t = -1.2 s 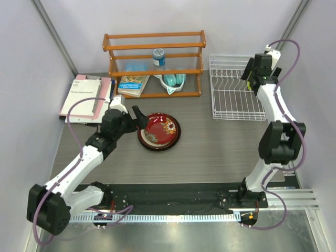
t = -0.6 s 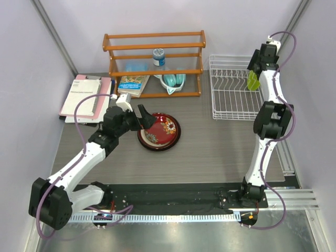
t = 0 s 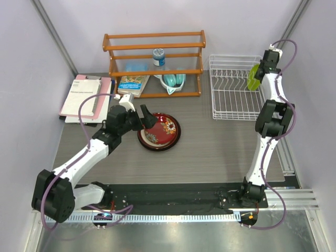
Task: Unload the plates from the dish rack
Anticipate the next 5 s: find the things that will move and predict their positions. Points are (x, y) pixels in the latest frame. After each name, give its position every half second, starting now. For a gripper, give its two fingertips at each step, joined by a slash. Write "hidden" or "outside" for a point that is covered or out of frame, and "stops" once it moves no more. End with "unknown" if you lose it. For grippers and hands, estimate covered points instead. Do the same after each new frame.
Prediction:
lime green plate: (254, 78) (254, 77) (260, 69) (238, 67) (210, 96) (192, 110) (177, 116) (173, 117) (162, 122) (160, 125) (162, 129)
robot's left gripper: (143, 120)/(157, 118) (143, 120)/(157, 119) (143, 120)/(157, 119) (143, 121)/(157, 119) (147, 118)/(159, 115) (159, 120)/(170, 118) (163, 115)/(172, 114) (168, 114)/(168, 114) (153, 121)/(153, 121) (152, 124)/(152, 124) (146, 129)/(154, 127)
robot's right gripper: (259, 77)/(262, 78) (262, 79)/(262, 79) (271, 62)/(272, 62) (251, 66)/(252, 66) (223, 101)/(224, 101) (204, 114)/(204, 114) (190, 118)/(191, 118) (186, 118)/(192, 120) (190, 118)/(202, 120) (192, 120)/(204, 122) (192, 120)/(206, 122)

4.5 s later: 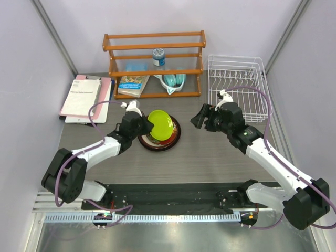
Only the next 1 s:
robot's left gripper: (152, 124)/(152, 124) (145, 129)/(155, 126) (128, 121)/(146, 118)
robot's right gripper: (192, 120)/(204, 122) (193, 120)/(206, 122) (207, 114)/(226, 117)

